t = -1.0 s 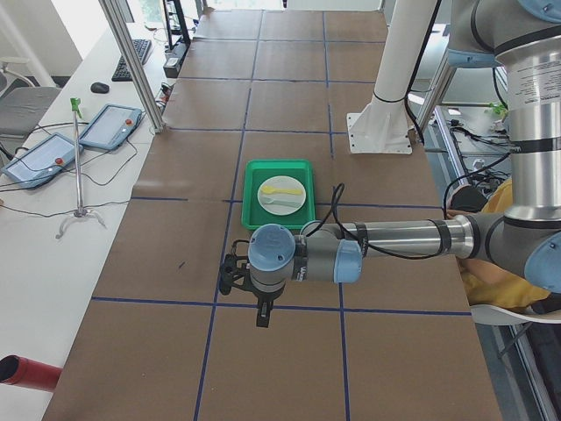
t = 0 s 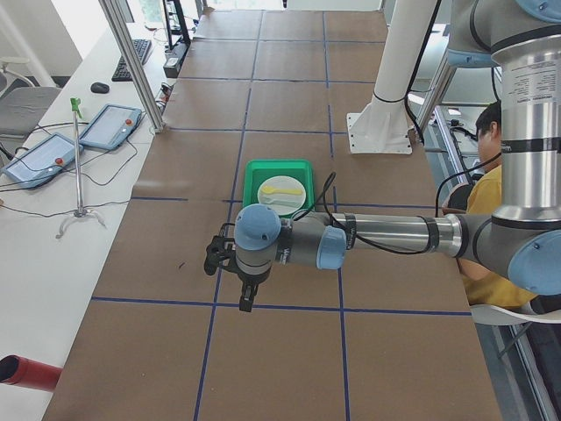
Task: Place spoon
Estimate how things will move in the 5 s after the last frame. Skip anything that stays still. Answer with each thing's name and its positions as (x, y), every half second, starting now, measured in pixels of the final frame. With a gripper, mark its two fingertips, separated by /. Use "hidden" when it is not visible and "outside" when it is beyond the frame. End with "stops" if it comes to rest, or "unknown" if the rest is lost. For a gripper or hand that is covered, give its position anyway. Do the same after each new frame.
yellow plastic spoon: (281, 190) (281, 190) (281, 190) (281, 190) (281, 190) (281, 190) (281, 190) (281, 183) (280, 175) stops
black robot gripper: (245, 311)/(246, 305) (255, 268)/(256, 263) (265, 225)/(265, 221) (274, 193)/(274, 189) (278, 193)/(278, 189) (279, 192)/(279, 189) (280, 192)/(280, 189) (280, 185)/(280, 182) (279, 177)/(279, 174) (276, 172)/(276, 169) (263, 181)/(263, 178)

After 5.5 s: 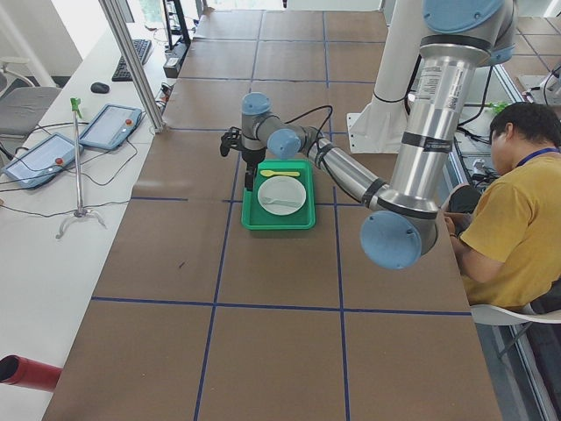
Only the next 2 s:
black robot gripper: (249, 191)/(250, 187) (233, 255)/(234, 249) (243, 304)/(243, 298) (247, 329)/(248, 322) (247, 330)/(248, 323)

